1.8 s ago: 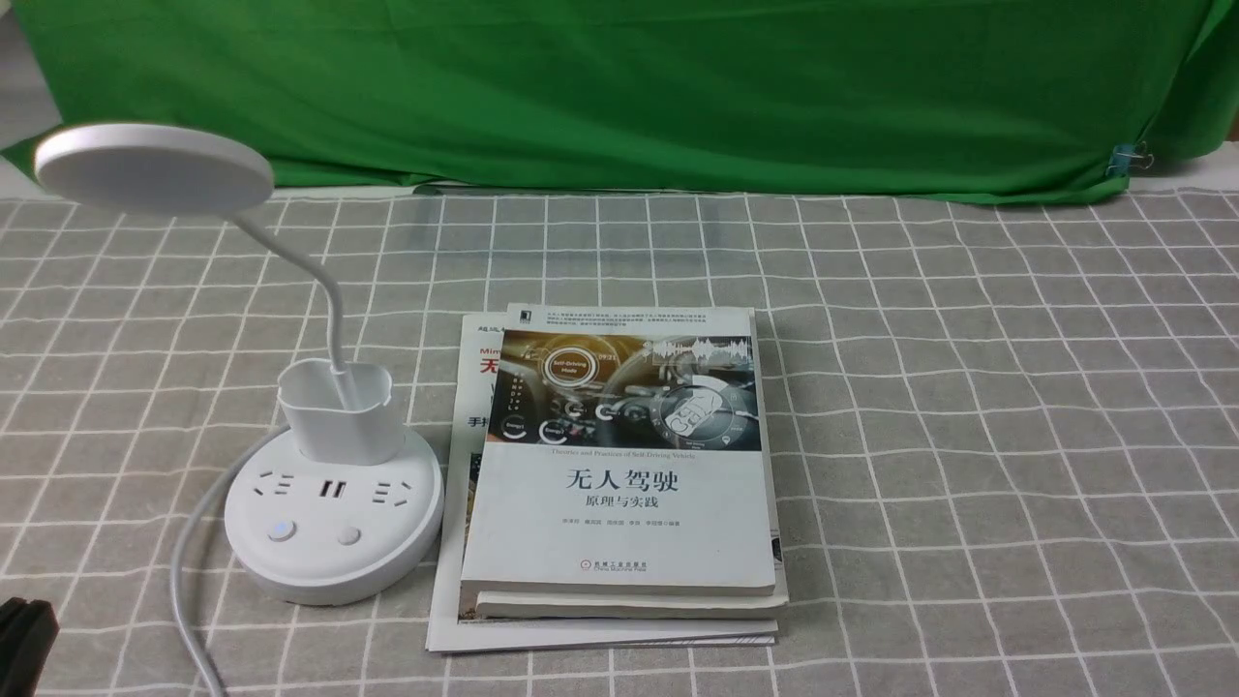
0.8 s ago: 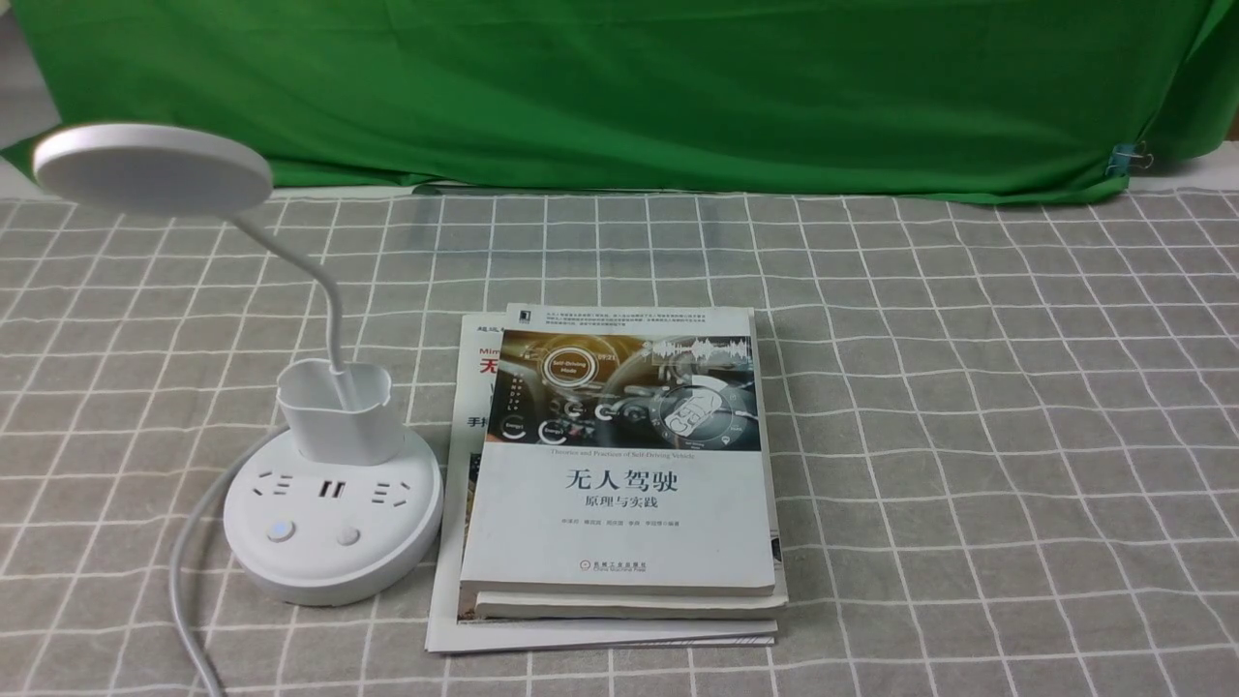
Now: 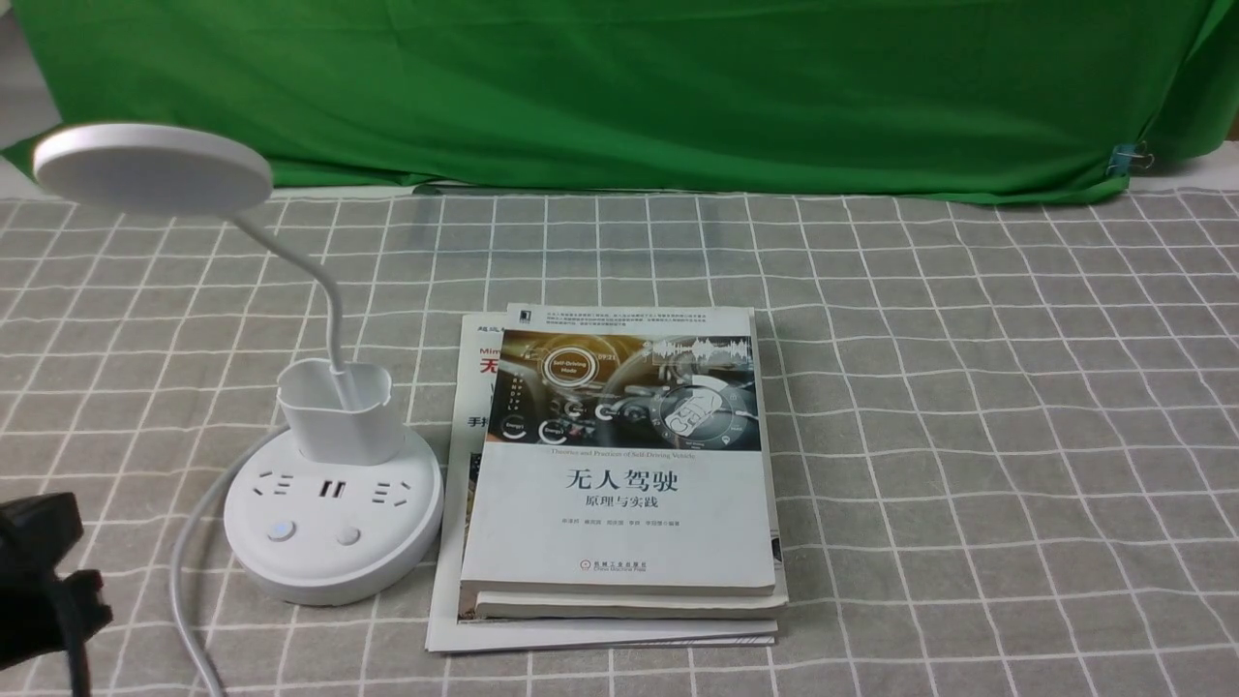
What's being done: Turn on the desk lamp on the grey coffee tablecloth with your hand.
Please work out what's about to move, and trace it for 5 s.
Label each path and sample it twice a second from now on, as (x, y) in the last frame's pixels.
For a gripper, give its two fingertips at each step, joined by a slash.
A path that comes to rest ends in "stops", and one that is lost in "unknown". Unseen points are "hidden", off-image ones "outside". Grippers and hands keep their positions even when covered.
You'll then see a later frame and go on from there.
black robot gripper: outside outside (261, 523)/(277, 527) (282, 513)/(297, 517) (291, 517)/(307, 521) (293, 513)/(309, 517) (284, 516)/(299, 520) (287, 525)/(302, 529) (285, 526)/(300, 530) (280, 525)/(295, 529) (277, 519)/(293, 522)

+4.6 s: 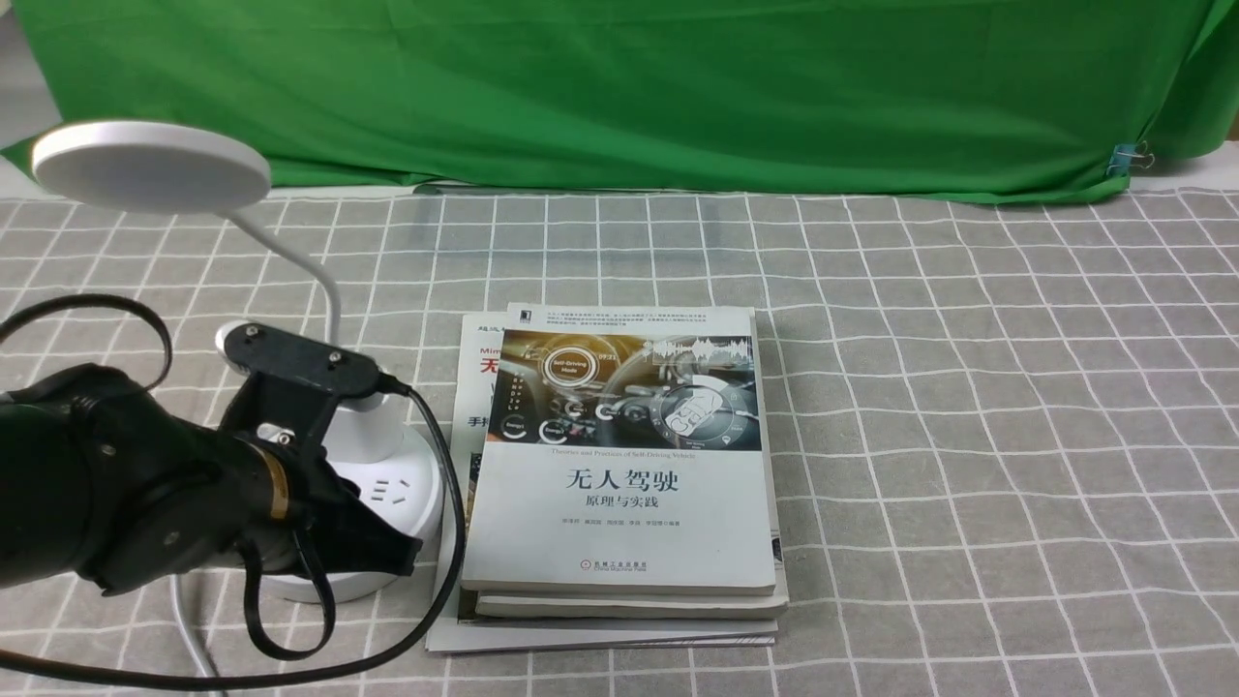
black robot gripper: (279, 525)/(294, 529) (277, 517)/(292, 521) (278, 517)/(293, 521) (271, 513)/(287, 517) (272, 521)/(288, 524) (237, 536)/(253, 539) (93, 571)/(112, 575) outside outside outside outside

